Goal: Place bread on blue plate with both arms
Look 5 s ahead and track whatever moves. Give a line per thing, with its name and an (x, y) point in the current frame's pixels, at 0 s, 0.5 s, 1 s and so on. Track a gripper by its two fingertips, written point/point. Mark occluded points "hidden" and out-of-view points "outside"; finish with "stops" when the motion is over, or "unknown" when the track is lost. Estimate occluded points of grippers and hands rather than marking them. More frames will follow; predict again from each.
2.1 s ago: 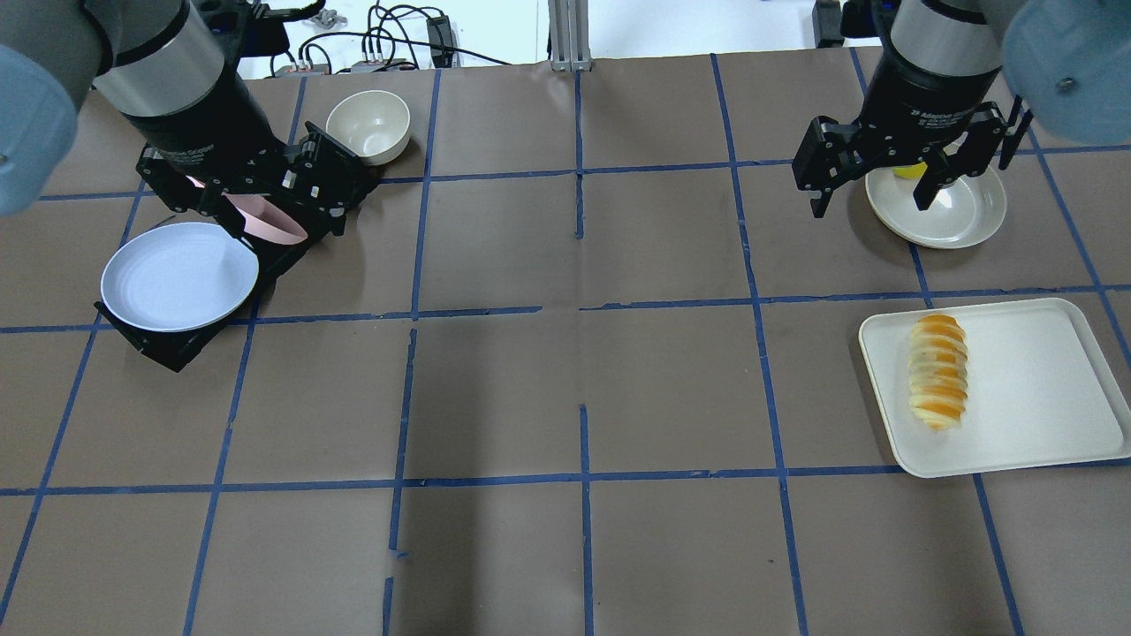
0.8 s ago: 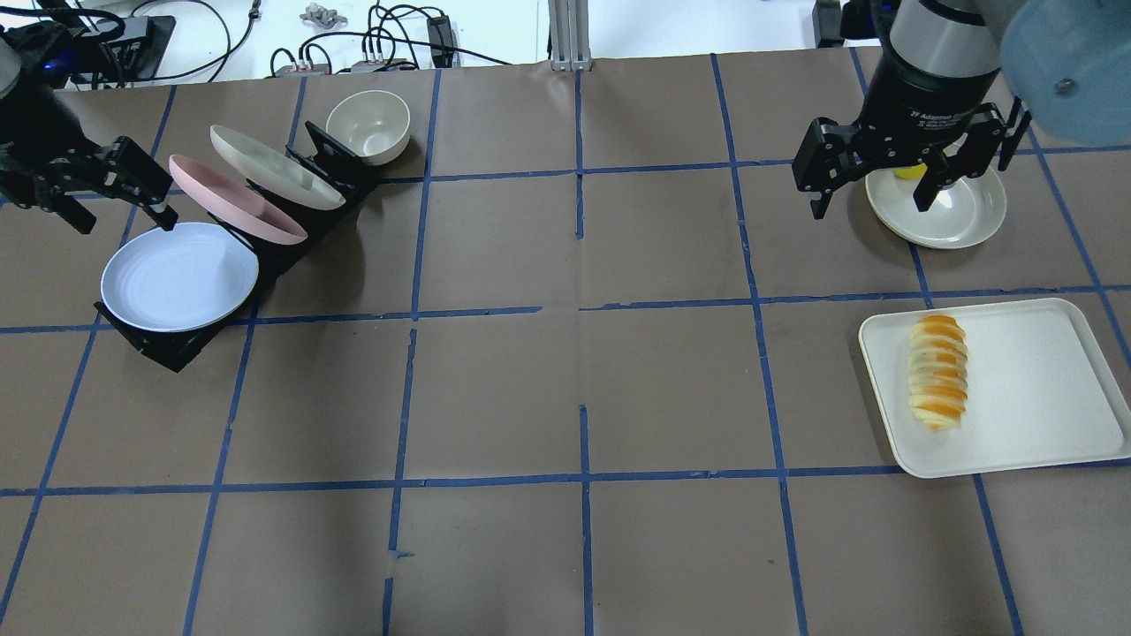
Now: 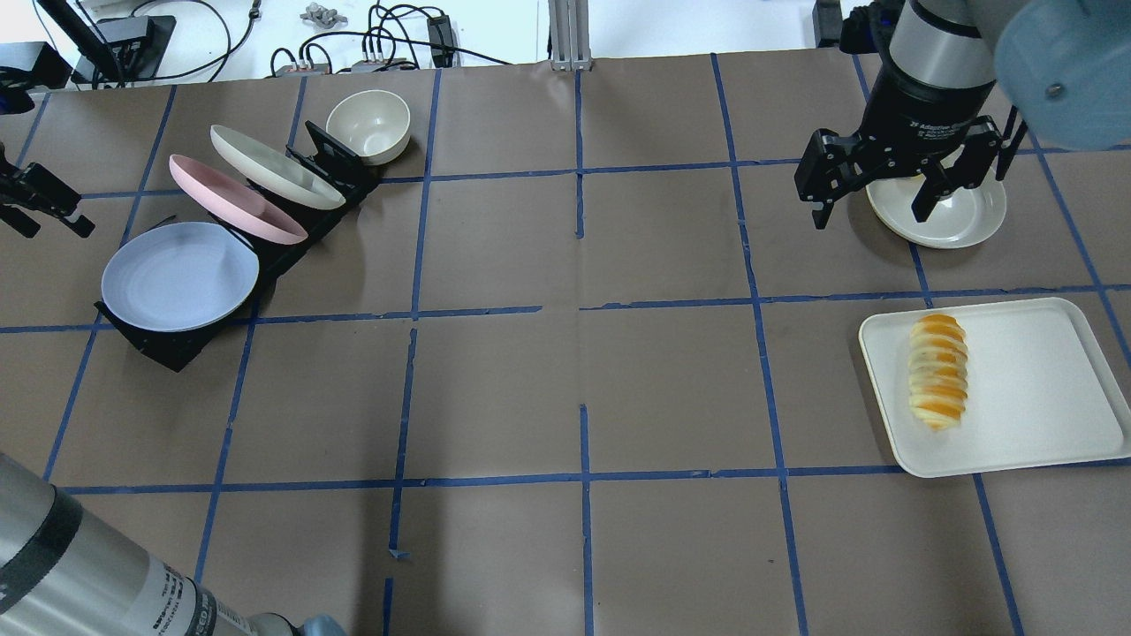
blue plate: (178, 277) (178, 277) (179, 277) (180, 277) (154, 271) (169, 293) (272, 339) (413, 328) (514, 316) (565, 303) (573, 295)
golden ridged bread roll: (938, 371) (938, 371) (938, 371) (938, 371) (938, 371) (935, 375) (942, 374) (980, 335) (955, 283) (867, 259) (778, 270)
robot's left gripper: (37, 233)/(87, 232) (97, 252)/(138, 248) (123, 272)/(155, 267) (132, 267)/(135, 266) (98, 257)/(101, 256) (99, 293)/(102, 292) (207, 326)/(211, 325) (357, 305)/(361, 305) (462, 292)/(466, 293) (510, 285)/(514, 285) (500, 253)/(520, 252)
robot's right gripper: (822, 223)/(913, 217) (904, 269)/(981, 268) (926, 331)/(997, 337) (913, 334)/(979, 340) (901, 352)/(964, 359) (902, 359)/(956, 365) (927, 353)/(943, 354) (969, 314)/(985, 315) (945, 244)/(963, 242) (828, 233)/(839, 230) (733, 248)/(742, 244)

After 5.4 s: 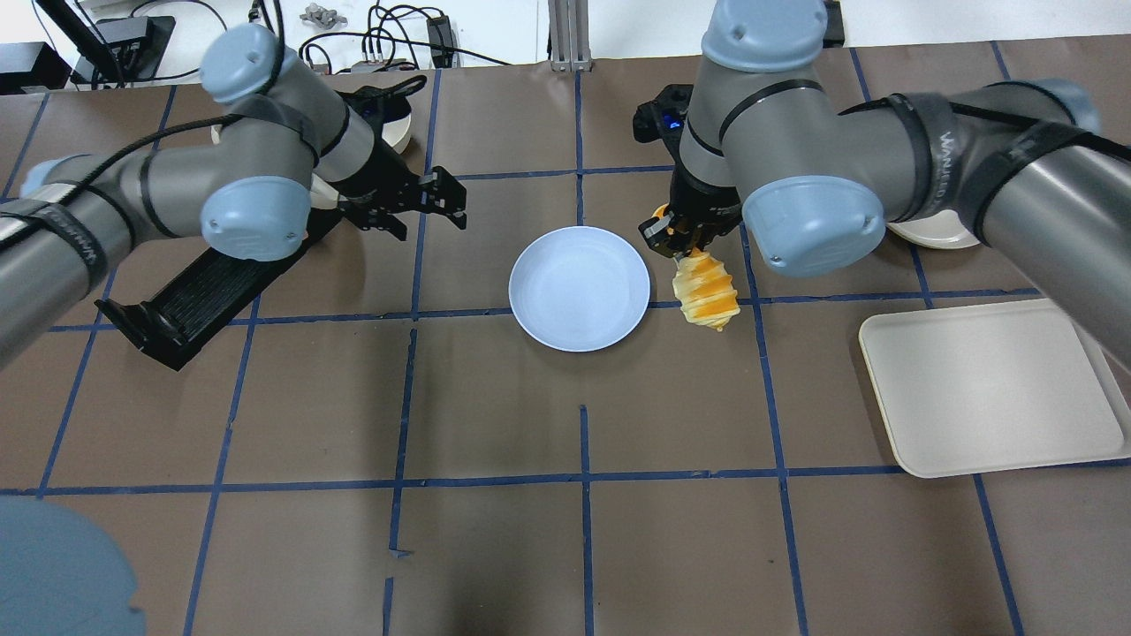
golden ridged bread roll: (700, 281) (629, 285) (605, 281) (594, 286) (588, 289) (573, 288) stops
robot's left gripper: (407, 233)/(459, 222) (283, 232)/(356, 222) (244, 224)/(331, 218) (222, 219)/(315, 216) (209, 213)/(303, 210) (211, 212)/(306, 208) (213, 213)/(307, 209) stops
robot's right gripper: (679, 258)/(688, 255) (612, 262)/(620, 259) (586, 263)/(593, 259) (577, 266)/(585, 262) (568, 271)/(591, 260) (554, 272)/(609, 247) (581, 228)/(642, 205) (685, 135)/(756, 126) (760, 153)/(842, 145) (787, 232)/(874, 224) (814, 218)/(904, 214)

